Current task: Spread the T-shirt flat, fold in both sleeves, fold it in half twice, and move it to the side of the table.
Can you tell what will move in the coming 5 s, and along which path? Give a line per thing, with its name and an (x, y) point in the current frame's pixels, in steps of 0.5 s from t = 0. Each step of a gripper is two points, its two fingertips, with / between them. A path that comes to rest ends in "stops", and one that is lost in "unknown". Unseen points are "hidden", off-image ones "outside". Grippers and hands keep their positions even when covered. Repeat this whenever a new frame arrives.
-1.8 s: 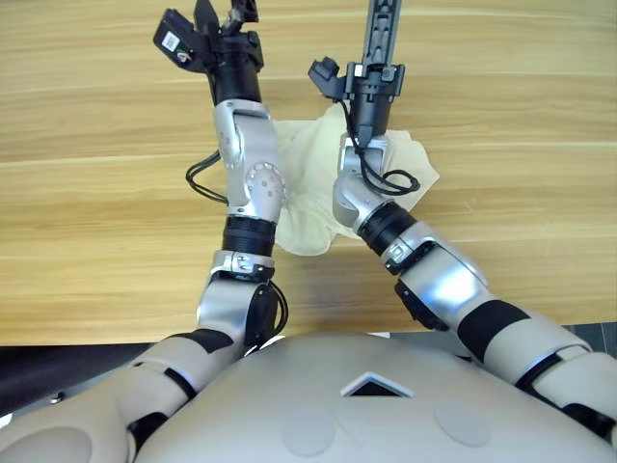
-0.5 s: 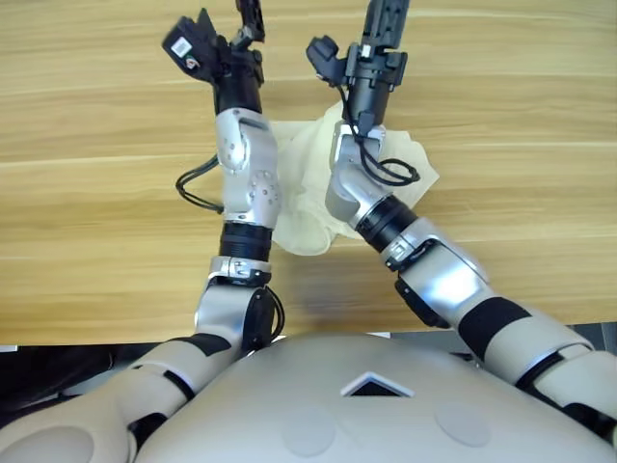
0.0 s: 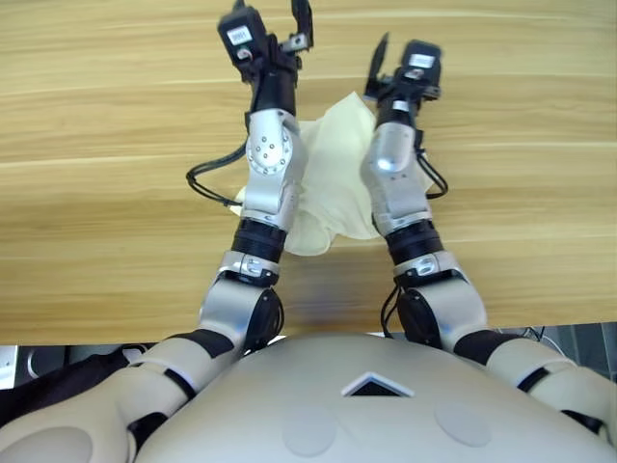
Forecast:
pale yellow T-shirt: (334, 179) (334, 179) (334, 179) (334, 179) (334, 178) (335, 177) (335, 177) (334, 177) (334, 176) (335, 169) (341, 147)
left gripper: (239, 0)/(298, 0) (242, 109)/(285, 138) (259, 199)/(282, 242) (283, 220)/(287, 260) (283, 194)/(285, 238) (280, 189)/(283, 233) (283, 188)/(285, 233) (285, 202)/(286, 227) (282, 204)/(281, 216) (251, 178)/(250, 182) (120, 63)/(125, 66)
right gripper: (430, 42)/(388, 32) (440, 120)/(401, 142) (424, 178)/(397, 217) (389, 195)/(378, 229) (395, 191)/(383, 224) (410, 185)/(398, 218) (400, 176)/(389, 214) (393, 194)/(389, 213) (390, 201)/(391, 210) (422, 179)/(424, 184) (581, 68)/(578, 72)

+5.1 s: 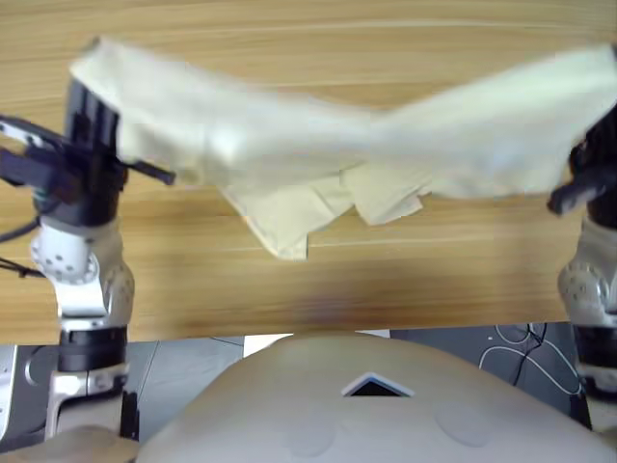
pale yellow T-shirt: (342, 143) (352, 10) (333, 50) (329, 78) (326, 107) (324, 131) (327, 140) (330, 145) stops
left gripper: (94, 41)/(100, 42) outside (215, 90)/(219, 94) (201, 109)/(214, 119) (186, 128)/(208, 145) (168, 134)/(199, 155) (135, 85)/(175, 103) (121, 57)/(166, 75) (136, 75)/(179, 97) (187, 182)/(200, 206) (204, 198)/(207, 216)
right gripper: (613, 46)/(609, 49) outside (468, 68)/(464, 71) (447, 103)/(439, 115) (426, 137)/(413, 158) (402, 163)/(386, 191) (363, 156)/(349, 183) (373, 115)/(345, 150) (405, 62)/(360, 102) (453, 13)/(397, 57) (466, 15)/(409, 59)

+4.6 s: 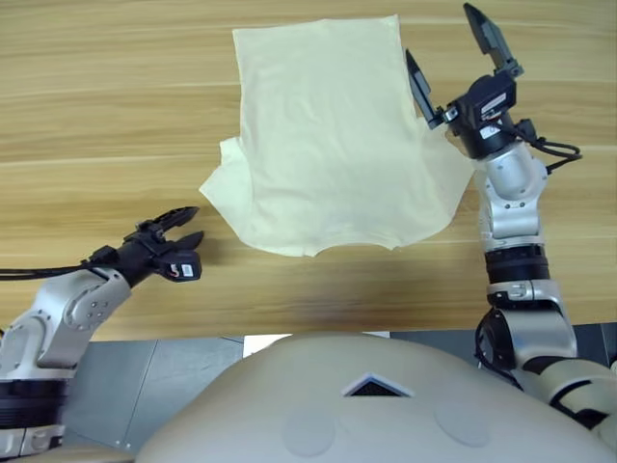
left gripper: (200, 207)/(204, 231) (205, 196)/(208, 212) (210, 185)/(211, 193) (225, 178)/(224, 184) (240, 171)/(239, 179) (252, 155)/(251, 166) (269, 150)/(267, 162) (283, 160)/(282, 174) (270, 130)/(281, 156) (185, 89)/(218, 121) (229, 86)/(246, 117)
right gripper: (465, 3)/(406, 48) (467, 19)/(410, 62) (469, 34)/(414, 75) (470, 44)/(416, 83) (471, 49)/(418, 87) (470, 54)/(418, 90) (464, 61)/(413, 96) (454, 67)/(405, 102) (451, 69)/(403, 103) (459, 66)/(410, 101) (466, 68)/(416, 101)

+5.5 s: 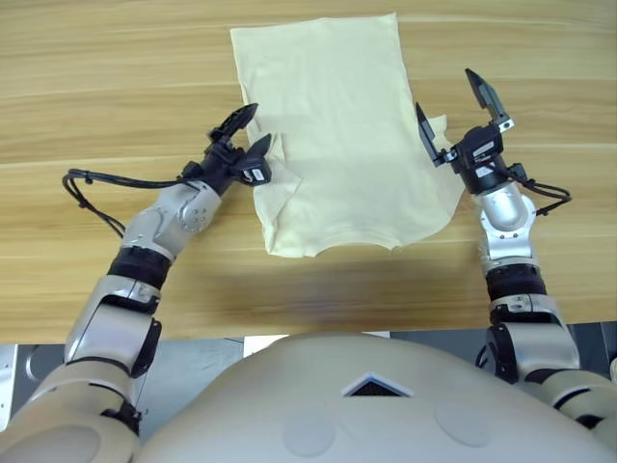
left gripper: (258, 103)/(271, 133) (231, 75)/(259, 107) (199, 96)/(239, 126) (251, 172)/(271, 199) (274, 183)/(290, 210) (297, 194)/(308, 222) (287, 180)/(301, 210) (277, 166)/(293, 197) (272, 156)/(290, 189) (275, 152)/(295, 185) (278, 148)/(299, 182)
right gripper: (466, 68)/(416, 101) (473, 63)/(422, 96) (541, 56)/(496, 72) (615, 57)/(582, 50) (615, 53)/(576, 50) (615, 50)/(570, 49) (575, 102)/(536, 116) (532, 155)/(502, 183) (503, 179)/(480, 212) (493, 162)/(476, 186) (483, 144)/(472, 159)

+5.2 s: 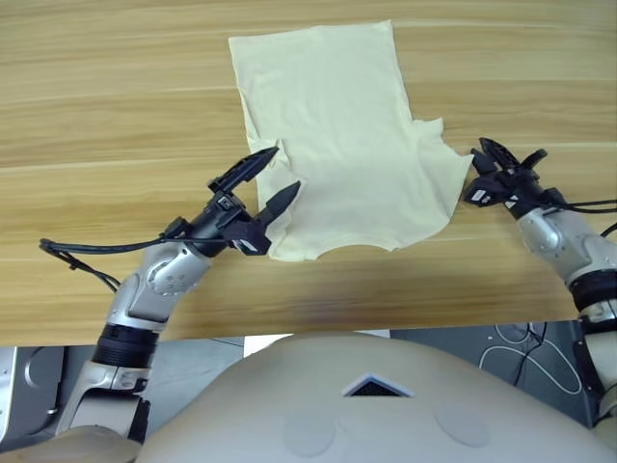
pale yellow T-shirt: (338, 144) (346, 147) (359, 152) (366, 155) stops
left gripper: (280, 147)/(301, 180) (284, 155)/(305, 188) (281, 154)/(301, 187) (278, 151)/(298, 185) (280, 152)/(299, 186) (281, 154)/(301, 187) (282, 155)/(302, 189) (282, 157)/(302, 190) stops
right gripper: (479, 137)/(470, 149) (494, 147)/(480, 166) (524, 178)/(509, 202) (527, 191)/(512, 216) (504, 169)/(489, 194) (501, 160)/(491, 184) (500, 160)/(497, 175) (510, 160)/(503, 174) (529, 147)/(514, 166) (551, 126)/(532, 149) (516, 181)/(505, 202)

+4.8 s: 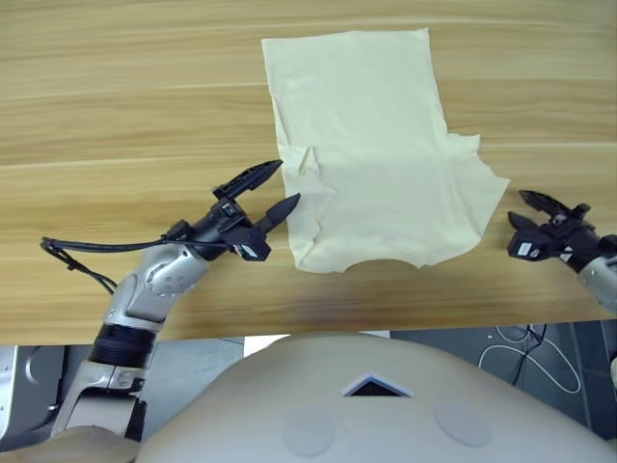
pale yellow T-shirt: (371, 154) (370, 155) (369, 155) (369, 155) (369, 154) (367, 153) (365, 152) (362, 150) stops
left gripper: (283, 160)/(301, 193) (287, 163)/(304, 196) (291, 167)/(308, 199) (292, 169)/(308, 200) (293, 171)/(308, 202) (294, 173)/(308, 204) (297, 178)/(310, 209) (298, 179)/(312, 211) (298, 180)/(310, 211) (305, 177)/(310, 207) (314, 189)/(312, 215)
right gripper: (518, 190)/(508, 211) (514, 168)/(501, 187) (504, 159)/(496, 180) (497, 158)/(493, 174) (489, 157)/(490, 168) (478, 155)/(483, 163) (462, 151)/(467, 160) (443, 154)/(441, 163) (442, 148)/(428, 169) (435, 144)/(413, 187) (530, 40)/(451, 99)

